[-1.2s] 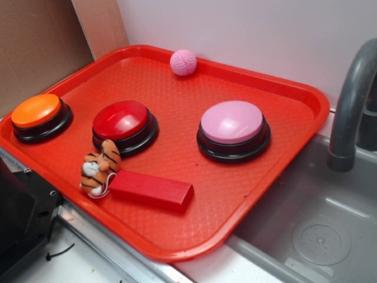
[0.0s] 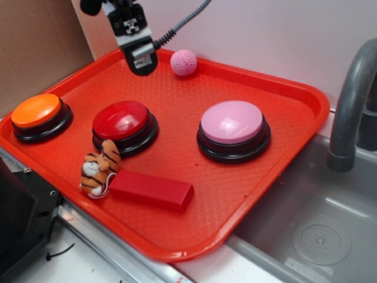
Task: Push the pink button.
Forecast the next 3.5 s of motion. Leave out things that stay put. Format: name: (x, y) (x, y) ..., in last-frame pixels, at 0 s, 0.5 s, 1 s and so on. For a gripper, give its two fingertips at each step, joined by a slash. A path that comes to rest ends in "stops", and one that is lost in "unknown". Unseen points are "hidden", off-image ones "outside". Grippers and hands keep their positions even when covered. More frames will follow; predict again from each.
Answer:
robot's right gripper: (137, 40)/(152, 63) (178, 47)/(194, 73) (226, 79)/(249, 103) (232, 93)/(259, 118) (233, 100)/(258, 126) (223, 106)/(248, 132) (210, 82)/(234, 109) (213, 60)/(239, 89)

